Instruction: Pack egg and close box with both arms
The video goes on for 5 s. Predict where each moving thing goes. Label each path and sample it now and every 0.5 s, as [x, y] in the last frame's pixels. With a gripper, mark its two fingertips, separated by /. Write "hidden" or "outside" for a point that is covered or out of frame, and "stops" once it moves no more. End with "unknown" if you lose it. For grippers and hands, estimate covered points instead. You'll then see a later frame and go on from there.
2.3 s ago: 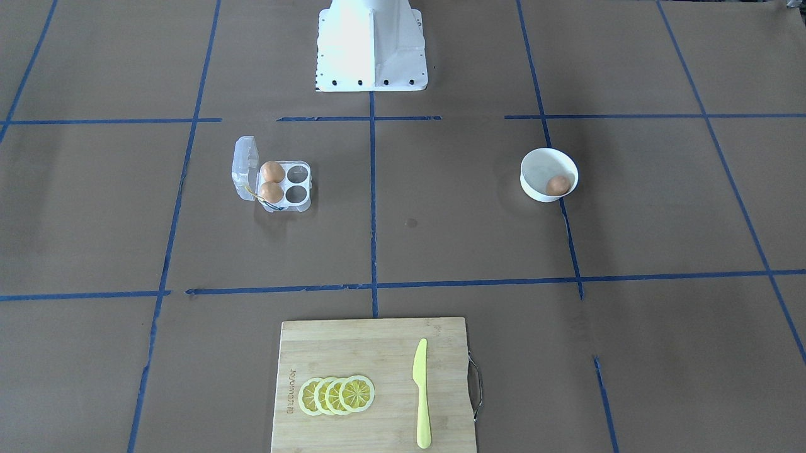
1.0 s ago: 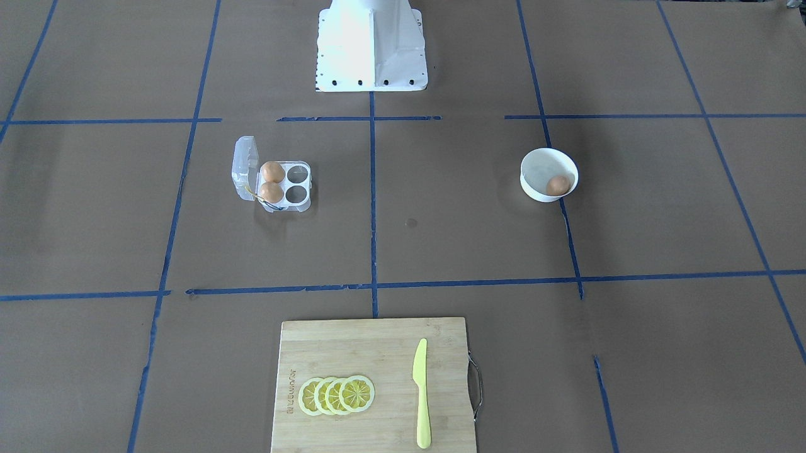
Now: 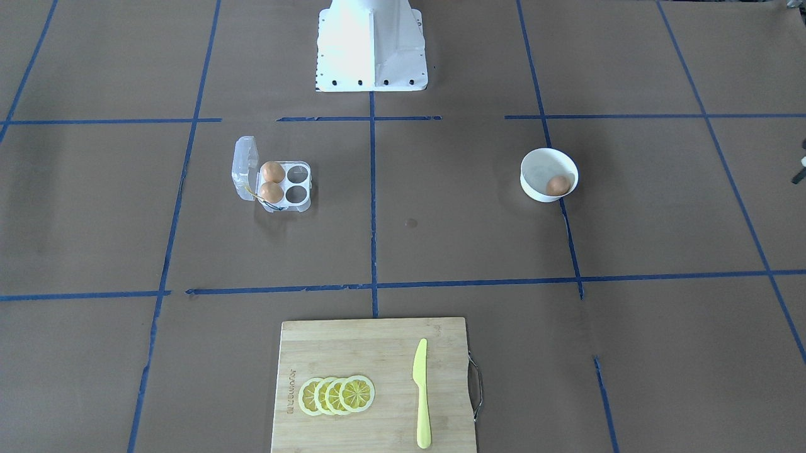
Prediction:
brown egg: [558, 185] [558, 185] [558, 185] [558, 185] [558, 185] [557, 185] [557, 185] [550, 184] [545, 183] stops
robot's left gripper: outside/[794, 182] [707, 201]/[664, 163] [617, 200]/[581, 169] [581, 197]/[551, 174] [572, 190]/[547, 171] [570, 189]/[546, 170] [567, 188]/[543, 169] [563, 187]/[540, 168] [556, 189]/[533, 170] [549, 195]/[527, 175] [547, 196]/[526, 178]

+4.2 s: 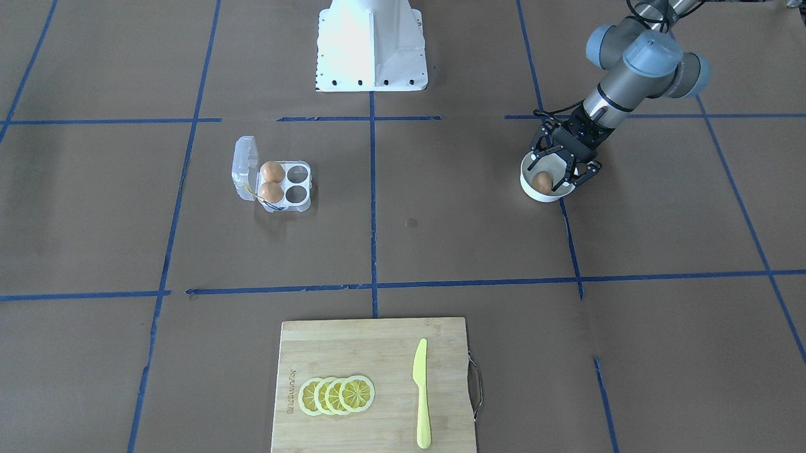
brown egg: [543, 182] [541, 182] [539, 181] [527, 172] [513, 161] [495, 151] [425, 153] [355, 156] [302, 158] [289, 161] [292, 164]
robot's left gripper: [553, 191]/[531, 172] [548, 196]/[526, 177] [545, 195]/[527, 179] [546, 188]/[530, 174] [549, 179]/[533, 163] [499, 165]/[485, 145] [418, 166]/[407, 144] [346, 170]/[338, 150] [301, 173]/[293, 155] [289, 175]/[281, 157] [287, 175]/[278, 155]

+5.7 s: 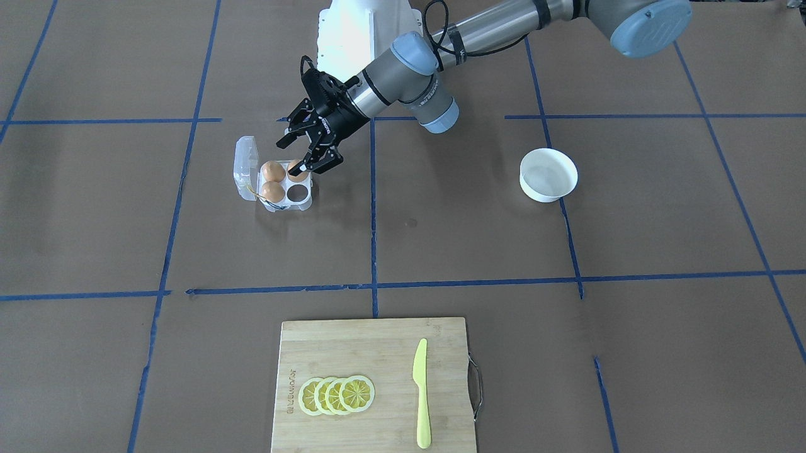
robot's left gripper: [289, 175]/[278, 149] [293, 175]/[274, 139] [329, 182]/[303, 146] [458, 218]/[421, 184] [648, 263]/[596, 228] outside/[803, 240] outside outside outside outside outside

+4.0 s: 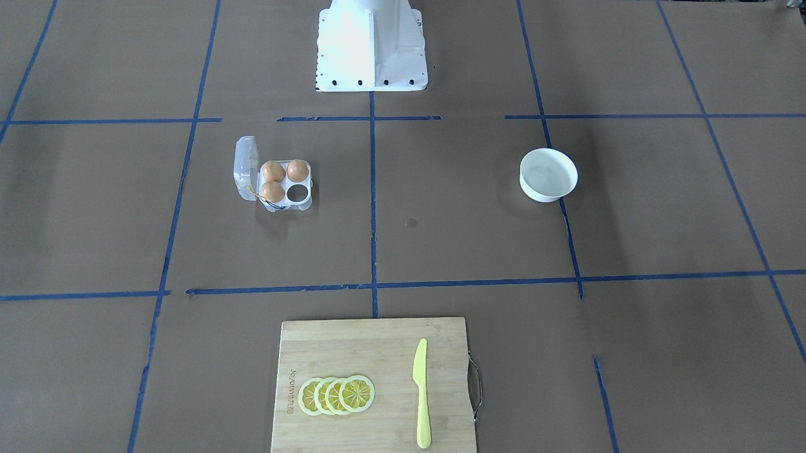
robot's right gripper: outside outside outside outside [89, 165]/[89, 165] [191, 163]/[191, 163] [277, 154]/[277, 154] [297, 144]/[297, 144] [257, 163]/[257, 163] [156, 187]/[156, 187] outside

